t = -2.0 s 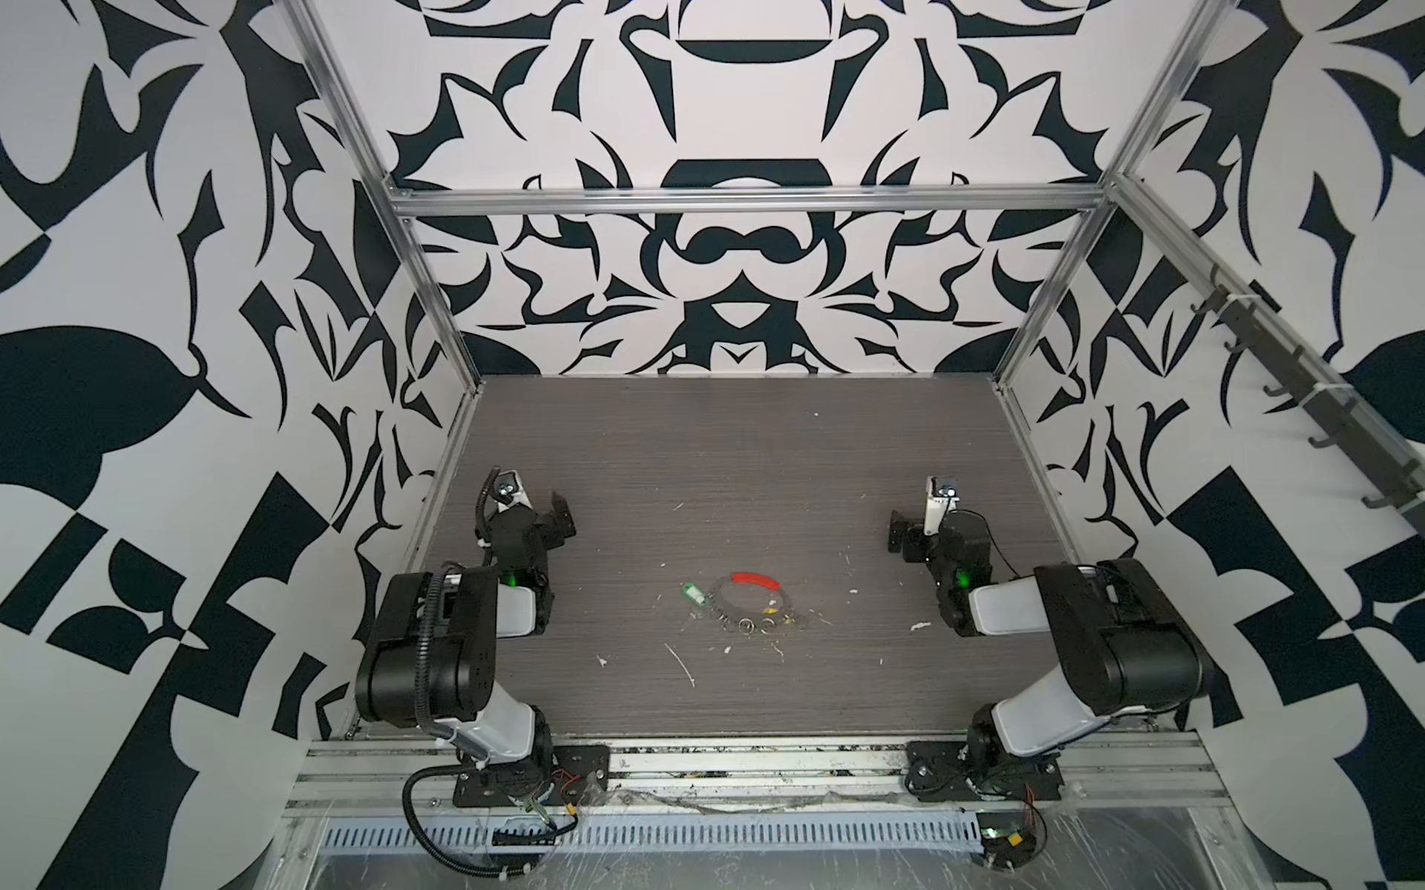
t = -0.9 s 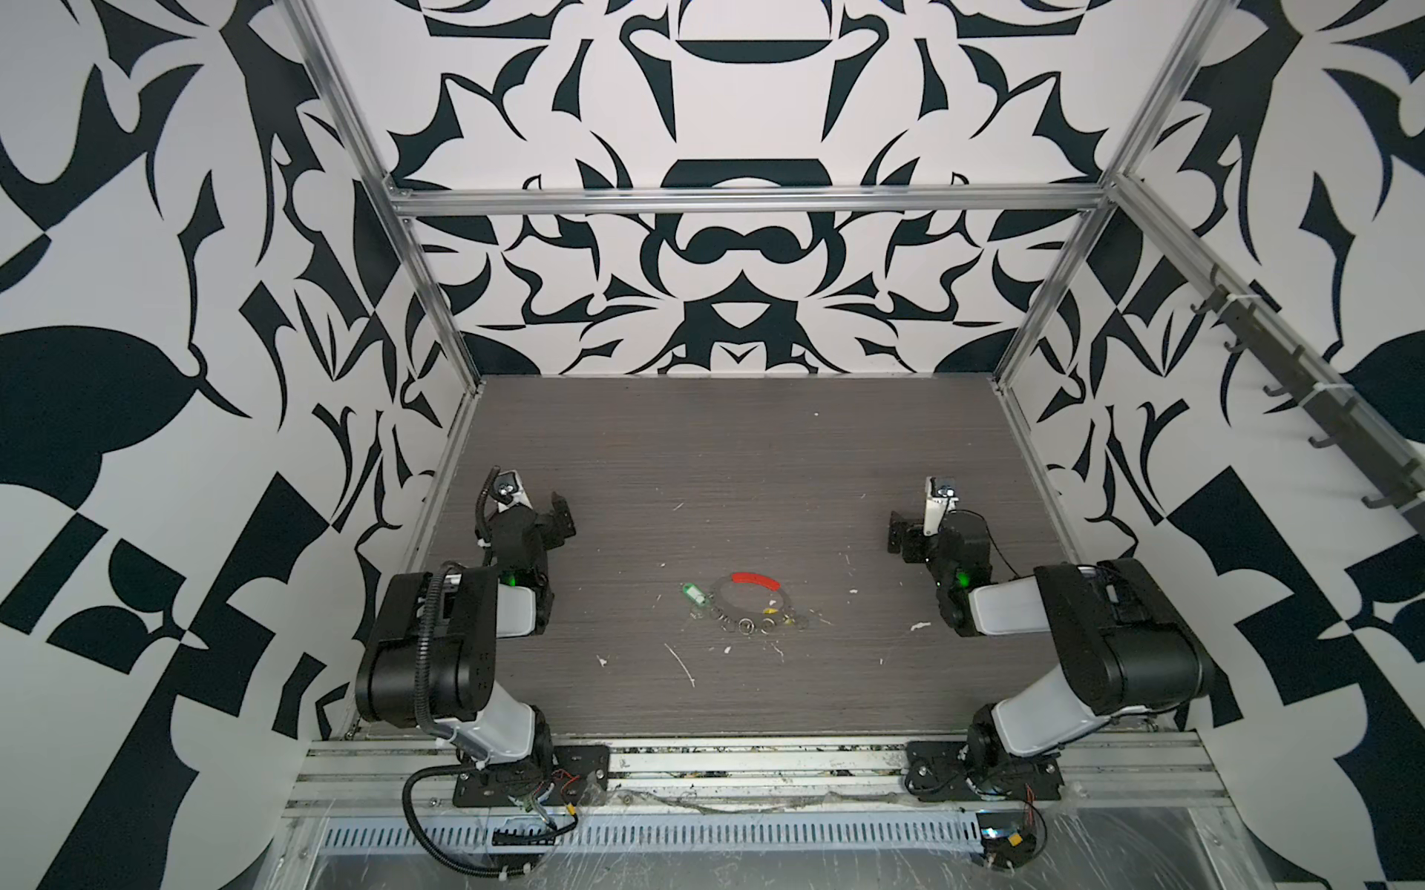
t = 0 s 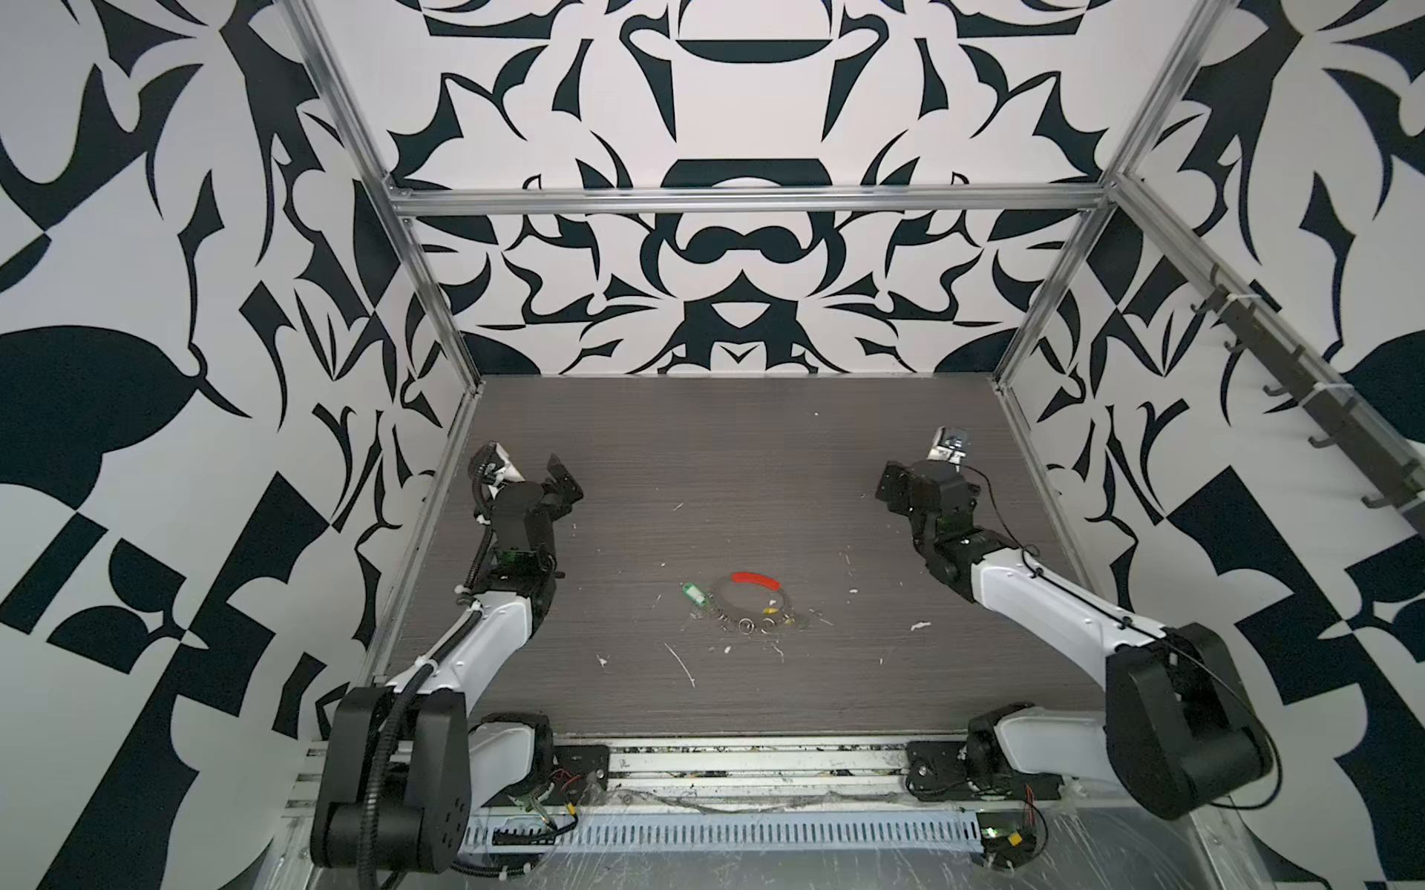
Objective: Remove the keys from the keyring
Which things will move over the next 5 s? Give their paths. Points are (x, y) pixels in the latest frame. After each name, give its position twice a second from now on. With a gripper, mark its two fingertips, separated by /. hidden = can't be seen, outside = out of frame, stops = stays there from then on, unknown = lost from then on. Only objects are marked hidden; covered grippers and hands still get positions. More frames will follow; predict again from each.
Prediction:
large metal keyring with red grip and tagged keys: (750, 599) (750, 599) (750, 599) (750, 599) (746, 597) (736, 590) (723, 581) (727, 577) (742, 569) (746, 551) (743, 543)
robot's left gripper: (500, 485)/(552, 457) (543, 529)/(564, 486) (596, 525)/(612, 500) (610, 527)/(624, 505) (619, 524)/(634, 503) (657, 510)/(674, 492) (698, 521)/(709, 511) (714, 522)/(728, 514) (725, 529)/(731, 526) (730, 519)/(733, 524) (732, 524)/(744, 540)
robot's right gripper: (896, 466)/(952, 481) (810, 550)/(843, 551) (788, 627)/(806, 618) (790, 620)/(801, 614) (794, 616)/(794, 616) (772, 600)/(772, 600) (764, 564)/(764, 564) (748, 551)/(748, 551) (759, 536)/(759, 536) (763, 518)/(763, 518) (760, 502)/(760, 502)

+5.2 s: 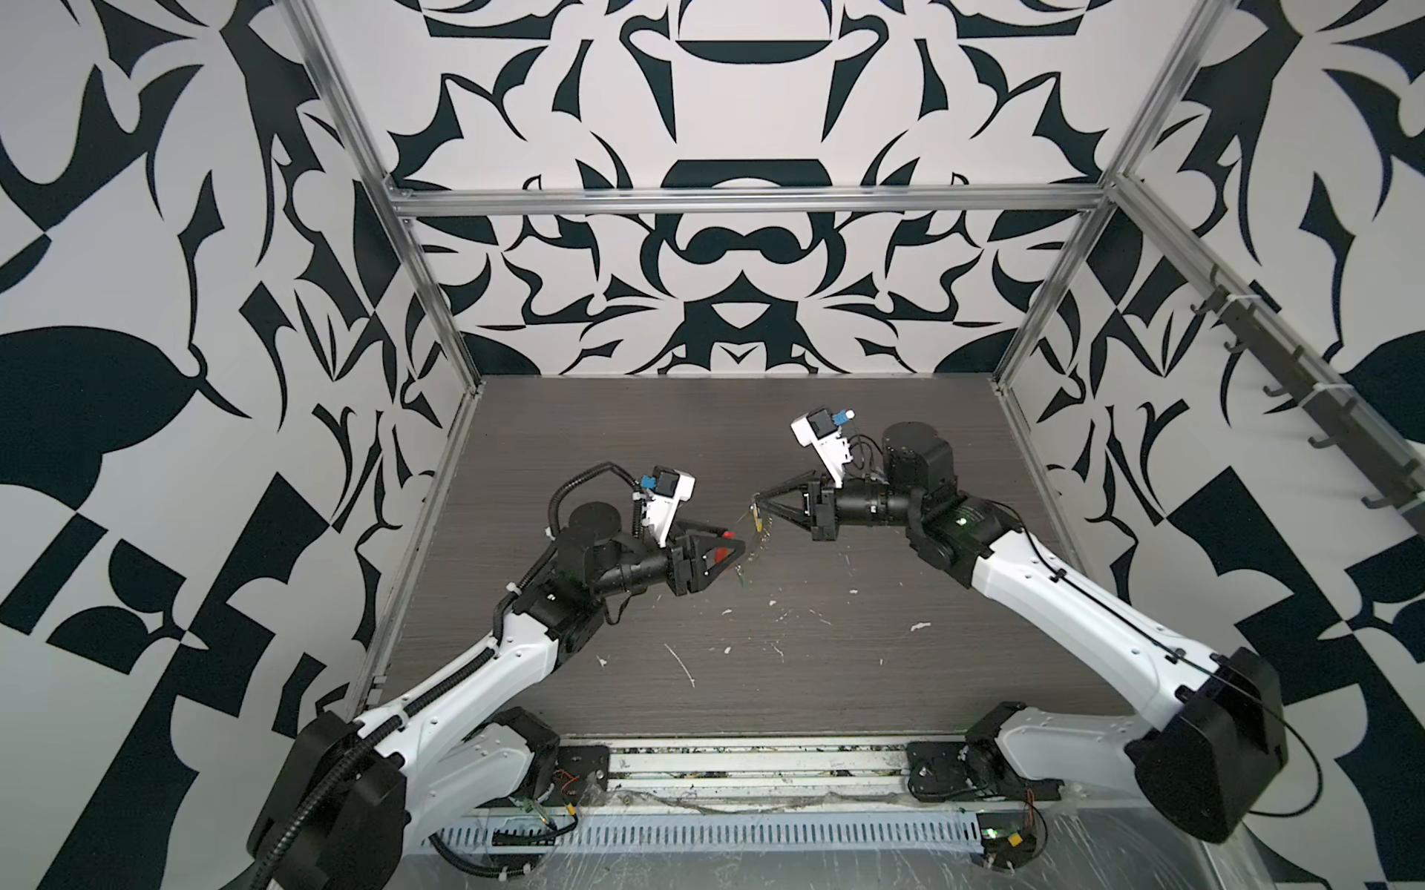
large metal keyring with red grip and tagged keys: (741, 541) (743, 542) (738, 540) (724, 550) (718, 556) (725, 516) (717, 483) (714, 466) stops
robot's left gripper: (728, 532)/(743, 546) (731, 529)/(739, 536) (730, 526)/(732, 527) (709, 534)/(713, 533) (719, 564)/(721, 560) (713, 510)/(714, 507) (702, 460)/(703, 458) stops
robot's right gripper: (757, 501)/(757, 500) (755, 498)/(755, 498) (762, 487)/(775, 482) (779, 492)/(797, 489) (773, 521)/(792, 515) (779, 514)/(796, 503) (763, 531)/(776, 515) (754, 530)/(766, 515) (737, 526)/(749, 510) (739, 512)/(745, 504) (739, 507)/(744, 502)

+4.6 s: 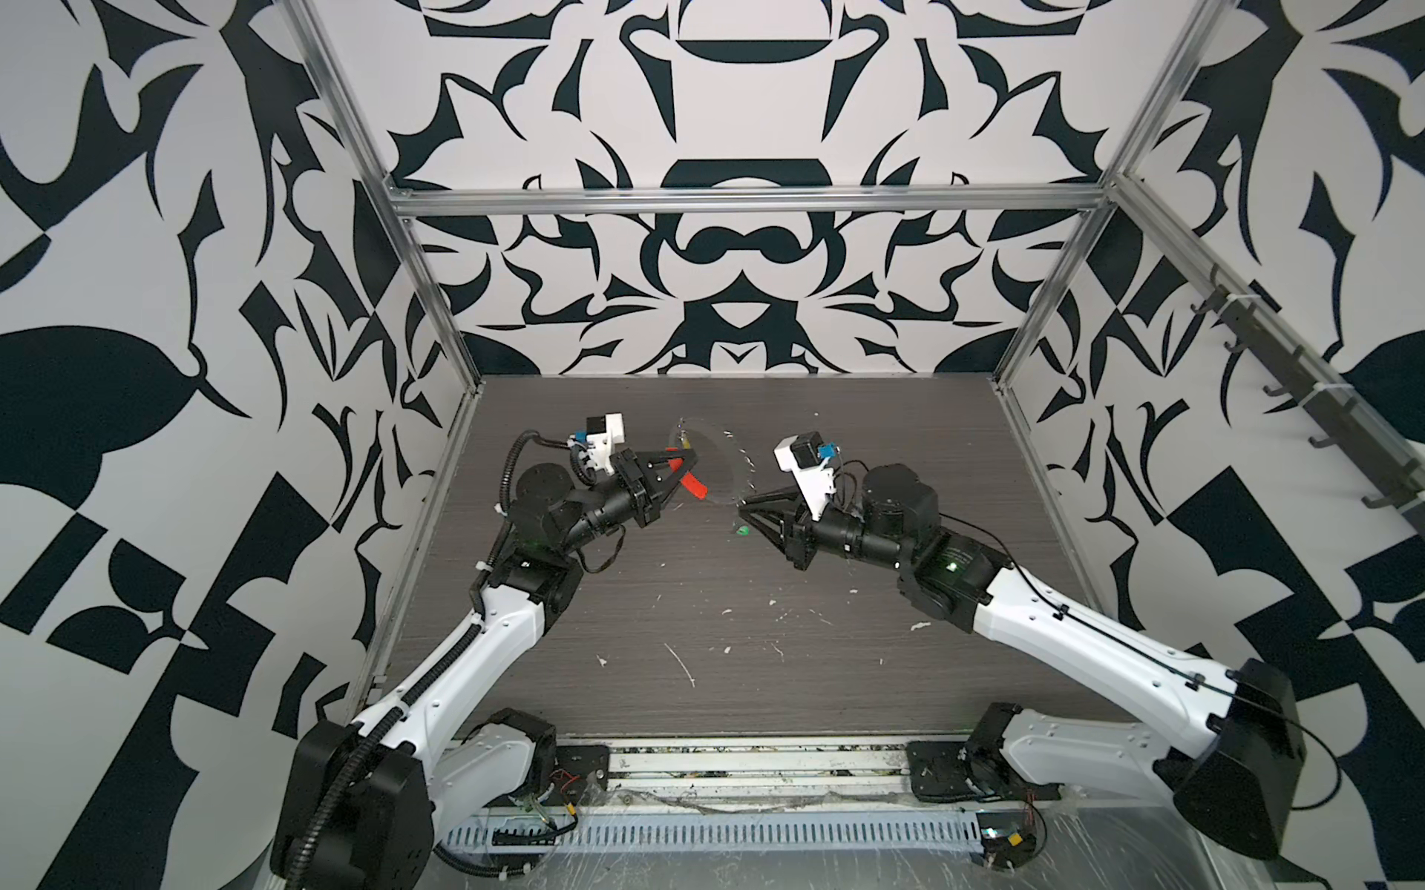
large metal keyring with red grip and tagged keys: (710, 467) (708, 467) (706, 469) (707, 484) (711, 502) (727, 533) (738, 549) (749, 550) (757, 558) (743, 548) (732, 525)
robot's left gripper: (693, 456)/(693, 453) (693, 456)/(693, 454) (692, 459)/(692, 457) (694, 463)/(694, 459) (673, 487)/(678, 467) (671, 473)/(680, 471) (731, 498)/(735, 504) (735, 505)/(739, 509) (745, 509)/(746, 511) (747, 499)/(747, 500) (730, 470)/(731, 470)
robot's right gripper: (740, 511)/(746, 504) (739, 507)/(742, 503) (739, 508)/(739, 508) (749, 509)/(749, 509) (760, 493)/(760, 493) (759, 508)/(759, 507) (751, 511)/(751, 511) (752, 511)/(752, 511) (747, 517)/(747, 517) (751, 505)/(753, 497) (759, 470)/(766, 454)

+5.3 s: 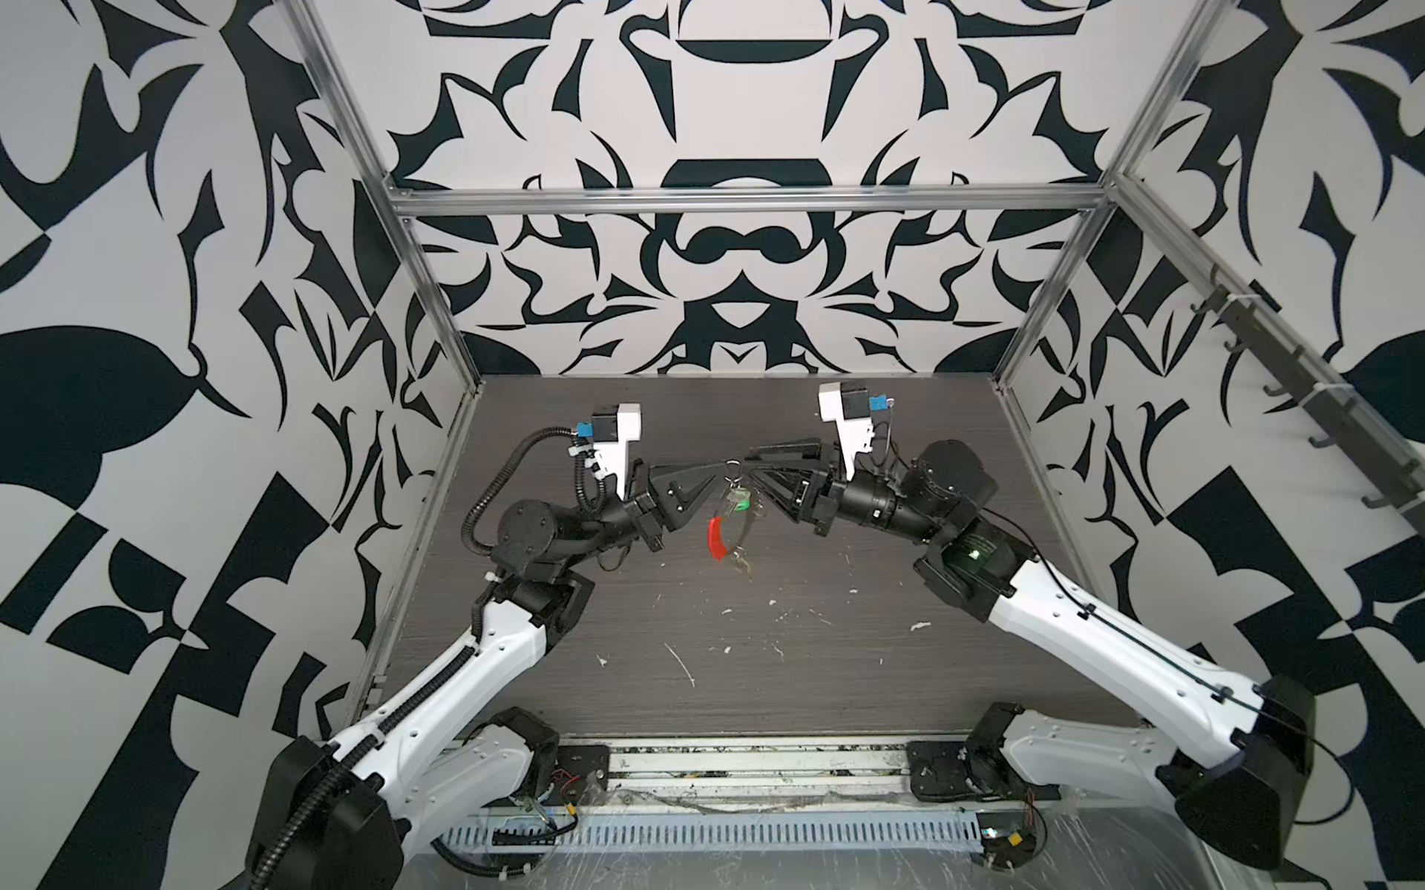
large metal keyring with red grip and tagged keys: (730, 518) (715, 521) (728, 525) (735, 549) (741, 568) (736, 569) (734, 554) (733, 529) (731, 517) (726, 525) (735, 544)
robot's left gripper: (726, 467)/(726, 467) (718, 466)/(719, 467) (716, 475)/(718, 485) (727, 503)/(730, 516) (734, 517)/(736, 524) (735, 520)/(736, 521) (726, 512)/(727, 512) (712, 473)/(713, 474) (711, 467)/(711, 468) (711, 467)/(711, 468) (702, 476)/(707, 498)
robot's right gripper: (741, 467)/(746, 454) (729, 470)/(730, 465) (739, 483)/(739, 482) (748, 509)/(748, 509) (745, 523)/(745, 522) (741, 524)/(741, 523) (745, 511)/(750, 496) (733, 476)/(737, 462) (724, 473)/(726, 464) (725, 471)/(725, 471) (734, 494)/(735, 493)

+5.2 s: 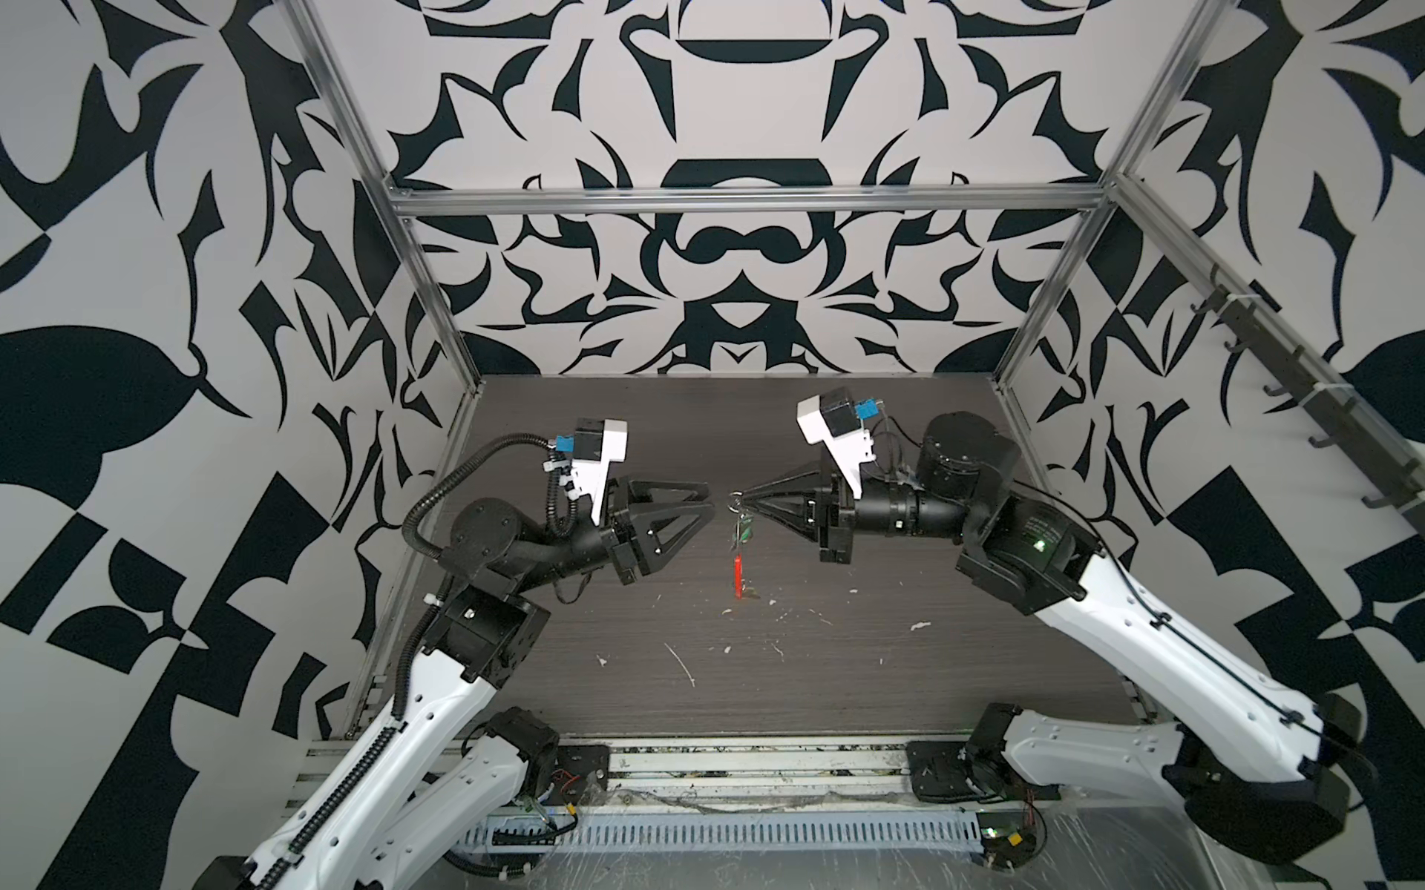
large metal keyring with red grip and tagged keys: (739, 552) (739, 572) (746, 572) (737, 554) (728, 536) (721, 521) stops
robot's left gripper: (708, 489)/(714, 510) (726, 512)/(728, 522) (728, 522)/(730, 528) (729, 524)/(729, 525) (711, 498)/(712, 499) (705, 484)/(706, 485) (702, 478)/(702, 479) (698, 475)/(699, 475) stops
robot's right gripper: (742, 499)/(742, 499) (737, 524)/(737, 524) (739, 525)/(739, 524) (735, 522)/(735, 522) (740, 531)/(751, 503) (720, 534)/(736, 508) (719, 521)/(721, 520) (716, 523)/(717, 520) (709, 527)/(711, 524) (696, 549)/(705, 533) (751, 542)/(762, 521)

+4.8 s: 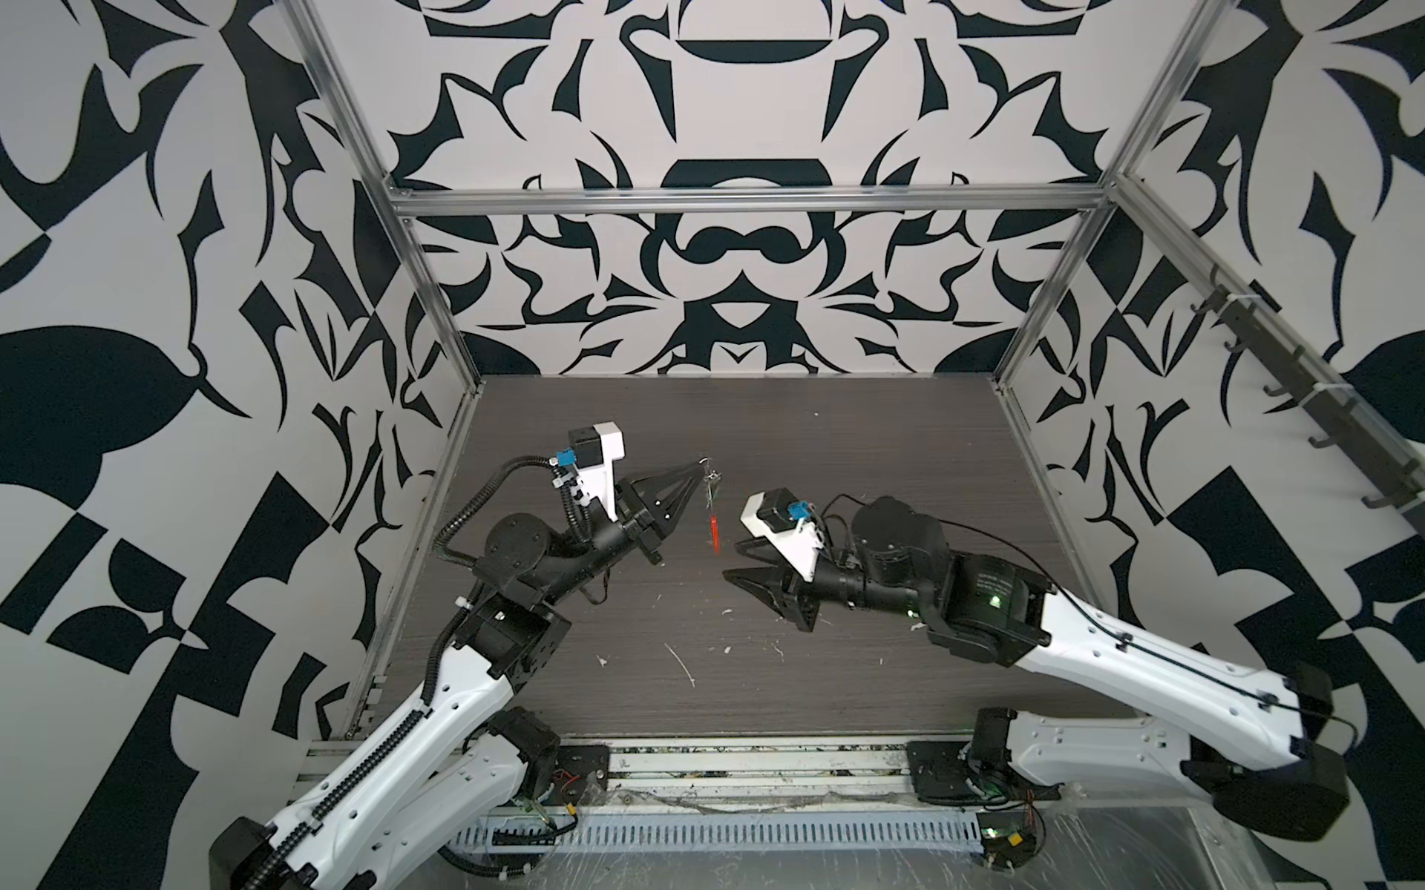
large metal keyring with red grip and tagged keys: (712, 512) (721, 532) (719, 531) (720, 537) (721, 539) (725, 540) (741, 554) (741, 572) (741, 579) stops
robot's left gripper: (701, 467)/(701, 467) (706, 472)/(707, 473) (712, 481)/(712, 481) (714, 486)/(715, 487) (714, 487)/(714, 488) (714, 488)/(715, 489) (712, 494)/(720, 508) (732, 520)/(738, 532) (735, 532)/(739, 540) (737, 541)/(737, 542) (727, 526)/(727, 527)
robot's right gripper: (725, 573)/(736, 548) (753, 482)/(760, 469) (733, 485)/(735, 471) (723, 480)/(723, 476) (722, 487)/(722, 482) (722, 492)/(722, 491) (743, 507)/(743, 506) (747, 523)/(747, 523) (744, 532)/(744, 532) (741, 538)/(741, 537) (739, 525)/(744, 506)

